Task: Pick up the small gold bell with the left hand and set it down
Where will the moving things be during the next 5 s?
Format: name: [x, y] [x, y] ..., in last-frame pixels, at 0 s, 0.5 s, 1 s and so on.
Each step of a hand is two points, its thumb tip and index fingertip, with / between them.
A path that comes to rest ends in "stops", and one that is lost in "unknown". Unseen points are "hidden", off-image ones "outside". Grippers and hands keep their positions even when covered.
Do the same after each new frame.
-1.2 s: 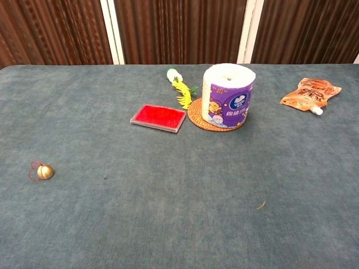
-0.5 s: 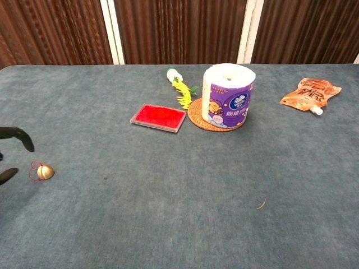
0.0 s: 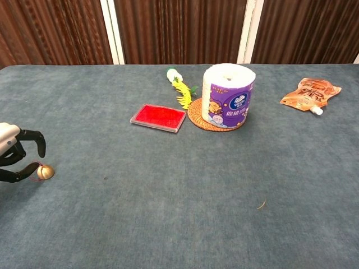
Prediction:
small gold bell: [45, 171] [46, 172] [46, 172] [46, 172] [46, 171] [44, 168] [44, 157] [51, 150] [58, 159] [55, 164] [56, 166]
left robot hand: [38, 164]/[42, 156] [42, 167]/[44, 161] [43, 169]/[44, 164] [43, 168]/[43, 164] [42, 167]/[42, 163] [40, 162]/[41, 160] [42, 150]/[43, 148] [49, 144]/[50, 141] [57, 153]/[58, 150] [54, 159]/[55, 156] [51, 160]/[68, 126]

